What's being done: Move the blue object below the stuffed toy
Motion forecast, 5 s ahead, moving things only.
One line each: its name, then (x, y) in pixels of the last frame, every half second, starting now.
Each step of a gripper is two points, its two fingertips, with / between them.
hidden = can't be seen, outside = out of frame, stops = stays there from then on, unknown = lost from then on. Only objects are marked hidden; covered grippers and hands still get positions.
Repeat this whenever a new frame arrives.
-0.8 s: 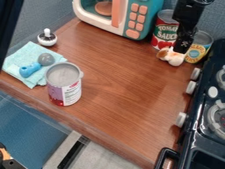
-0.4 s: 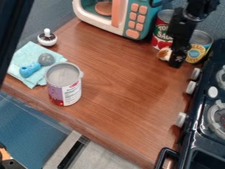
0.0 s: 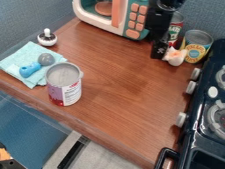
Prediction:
blue-handled gray scoop: (37, 65) (37, 65) (37, 65) (37, 65) (37, 65) (36, 65) (34, 64) (32, 64) (33, 65) stops
black robot gripper: (156, 58)/(158, 44) (119, 58)/(113, 44) (83, 58)/(68, 44) (57, 60)/(38, 47) (41, 69)/(23, 57) (35, 72)/(20, 63) (32, 70)/(22, 64) (29, 68)/(23, 66) (33, 73)/(21, 68) (36, 77)/(20, 70) (33, 77)/(23, 70)

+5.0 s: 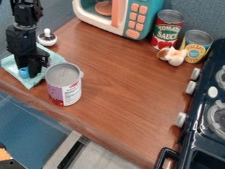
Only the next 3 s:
blue-handled gray scoop: (35, 66) (38, 58) (54, 35) (97, 27) (124, 41) (147, 59) (161, 70)
light turquoise cloth: (32, 65) (36, 63) (41, 65) stops
black robot gripper: (33, 77)/(23, 70) (37, 69)/(27, 63) (52, 47)/(42, 41) (94, 40)/(86, 33) (119, 52)/(114, 44) (139, 68)/(138, 60) (152, 78)/(152, 70)

